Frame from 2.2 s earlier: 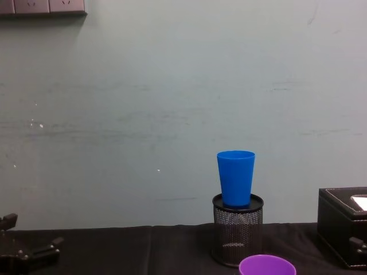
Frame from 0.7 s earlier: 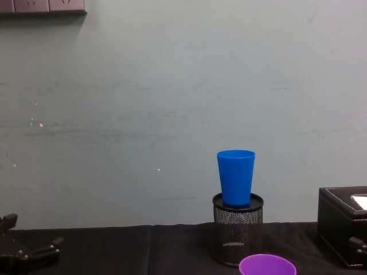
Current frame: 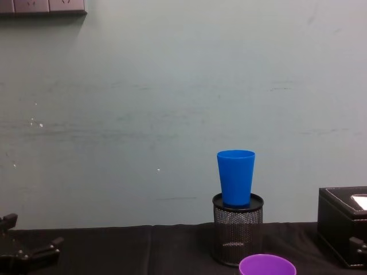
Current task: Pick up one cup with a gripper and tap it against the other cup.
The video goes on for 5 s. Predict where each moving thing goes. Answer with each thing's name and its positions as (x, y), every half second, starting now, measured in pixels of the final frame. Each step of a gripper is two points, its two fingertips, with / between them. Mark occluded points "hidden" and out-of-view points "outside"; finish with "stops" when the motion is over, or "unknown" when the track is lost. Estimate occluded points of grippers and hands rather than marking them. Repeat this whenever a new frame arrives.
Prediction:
purple plastic cup: (268, 270) (268, 270) (268, 270) (268, 270) (268, 270) (268, 270) (268, 270) (268, 269) (271, 250) (273, 224) (271, 204)
robot's right gripper: (354, 244)/outside (354, 240)/outside outside outside outside/(296, 269) outside/(283, 264) outside/(275, 261) outside/(272, 263) (247, 254)/(273, 232) (251, 198)/(277, 183) (248, 188)/(273, 174)

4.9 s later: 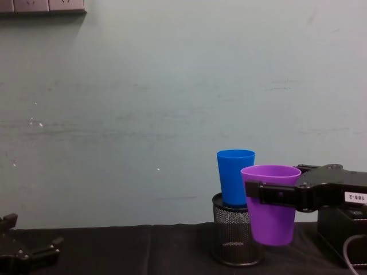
purple plastic cup: (271, 204) (271, 205) (272, 206) (272, 206) (272, 206) (272, 206) (272, 206) (272, 206) (272, 206) (268, 204) (257, 197)
robot's right gripper: (248, 188)/(273, 174) (248, 189)/(273, 175) (248, 190)/(273, 175) (248, 190)/(273, 175) (248, 189)/(273, 175) (248, 190)/(273, 175) (248, 189)/(273, 175) (248, 190)/(273, 175) (248, 190)/(273, 175) (247, 190)/(271, 174) (235, 182)/(259, 171)

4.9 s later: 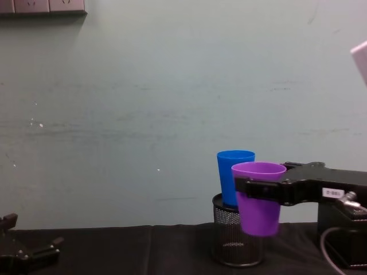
purple plastic cup: (259, 198) (249, 194) (248, 184) (247, 175) (246, 175) (246, 173) (247, 171) stops
robot's right gripper: (237, 183)/(261, 170) (229, 179)/(254, 169) (228, 165)/(253, 156) (226, 161)/(251, 153) (225, 160)/(251, 153) (225, 159)/(251, 151) (227, 156)/(252, 149) stops

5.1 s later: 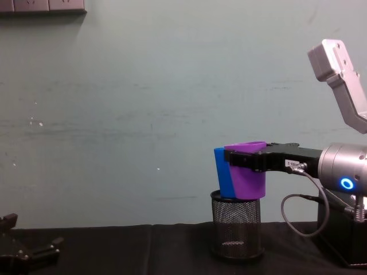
purple plastic cup: (247, 170) (247, 170) (247, 170) (247, 170) (247, 171) (260, 174) (272, 221) (271, 255) (272, 264) (272, 265) (272, 270)
robot's right gripper: (227, 155)/(252, 148) (227, 155)/(252, 148) (227, 155)/(252, 148) (227, 155)/(252, 148) (226, 155)/(252, 148) (237, 156)/(265, 149) (248, 206)/(277, 192) (247, 254)/(277, 235) (245, 271)/(277, 252) (245, 274)/(278, 253) outside/(283, 251)

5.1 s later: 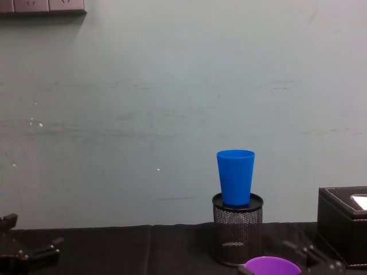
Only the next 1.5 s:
robot's right gripper: (240, 274)/(282, 248) (309, 207)/(356, 196) (331, 241)/outside (331, 237)/outside

